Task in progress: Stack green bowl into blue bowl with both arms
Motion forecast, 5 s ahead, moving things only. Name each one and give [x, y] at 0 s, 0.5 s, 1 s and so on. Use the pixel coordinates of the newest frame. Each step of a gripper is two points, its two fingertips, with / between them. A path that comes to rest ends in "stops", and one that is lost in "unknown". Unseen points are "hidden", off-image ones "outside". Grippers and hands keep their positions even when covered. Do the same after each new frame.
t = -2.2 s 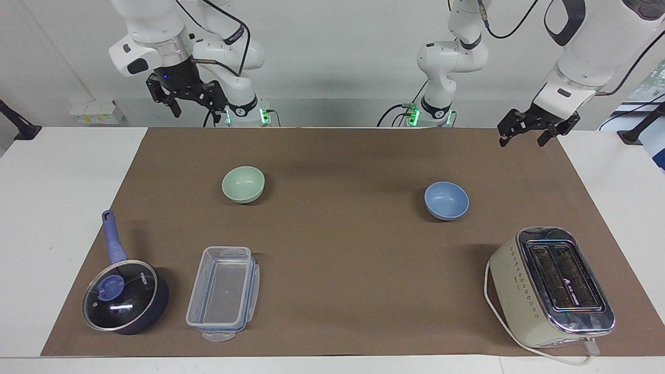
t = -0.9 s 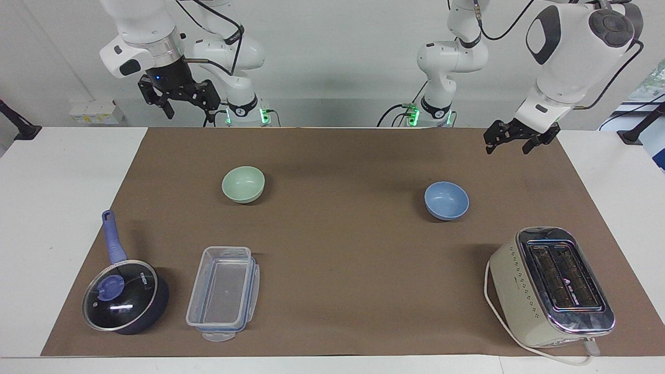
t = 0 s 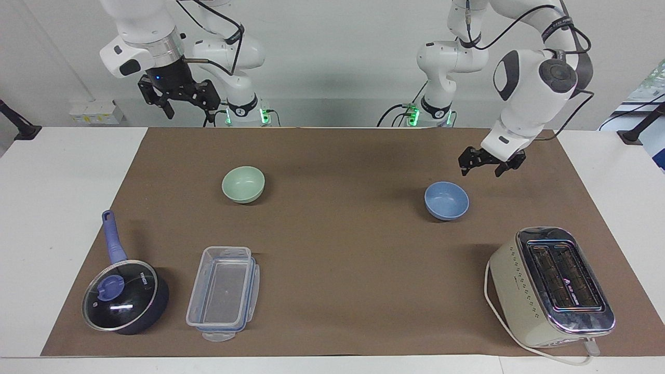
blue bowl: [447, 201] [447, 201] [447, 201] [445, 201] [440, 200] [439, 193] [438, 178] [419, 175] [395, 175] [368, 175] [355, 178]
robot's left gripper: [453, 185]/[482, 185] [445, 197]/[472, 197] [440, 205]/[466, 205] [446, 207]/[457, 207] [451, 206]/[455, 206] [457, 198]/[460, 198] [463, 183]/[467, 183] [427, 181]/[430, 182] [392, 183]/[395, 184] [370, 183]/[373, 184] [360, 184]/[374, 187]

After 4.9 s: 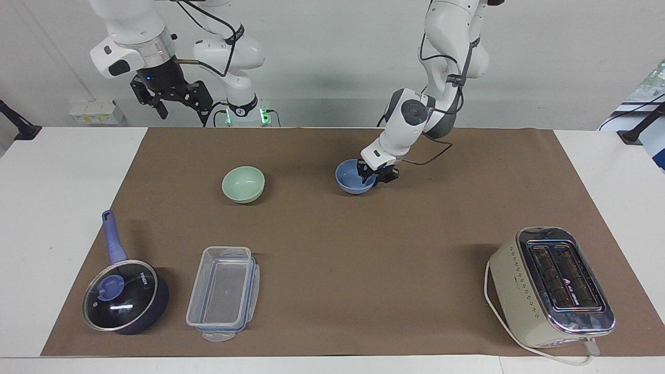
green bowl: [243, 185] [243, 185] [243, 185] [243, 185] [243, 185] [243, 185] [243, 185] [243, 185] [245, 184] [252, 181] [273, 175]
robot's left gripper: [363, 184]/[372, 186] [360, 183]/[385, 189] [386, 185]/[413, 190] [441, 180]/[473, 182] [500, 171]/[534, 171] [510, 146]/[543, 145] [513, 136]/[548, 135] stops
robot's right gripper: [166, 116]/[204, 120] [166, 116]/[204, 120] [166, 116]/[204, 120] [167, 127]/[205, 129] [182, 155]/[216, 153] [203, 184]/[231, 182] [206, 190]/[234, 186] [216, 194]/[240, 186] [229, 194]/[238, 190] [238, 189]/[239, 189] [274, 179]/[275, 179]

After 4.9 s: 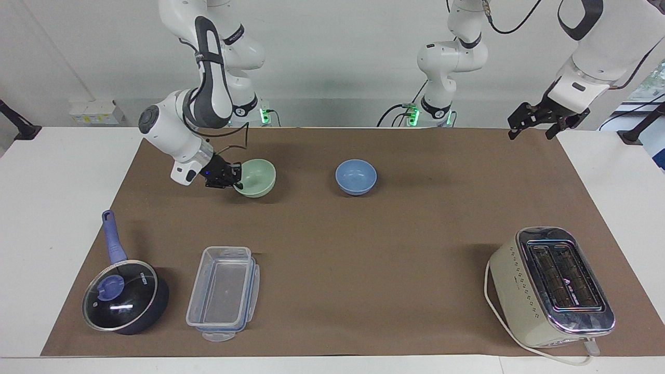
green bowl: [255, 179] [328, 162] [337, 159] [349, 165] [356, 171] stops
robot's right gripper: [261, 182]/[262, 181] [308, 170]/[309, 170] [330, 166]/[332, 166] [338, 173]/[339, 173] [335, 174]/[341, 174] [330, 174]/[348, 171] [291, 164]/[319, 161] [226, 147]/[259, 146] [178, 138]/[217, 141] [161, 127]/[199, 133] [157, 126]/[195, 129]

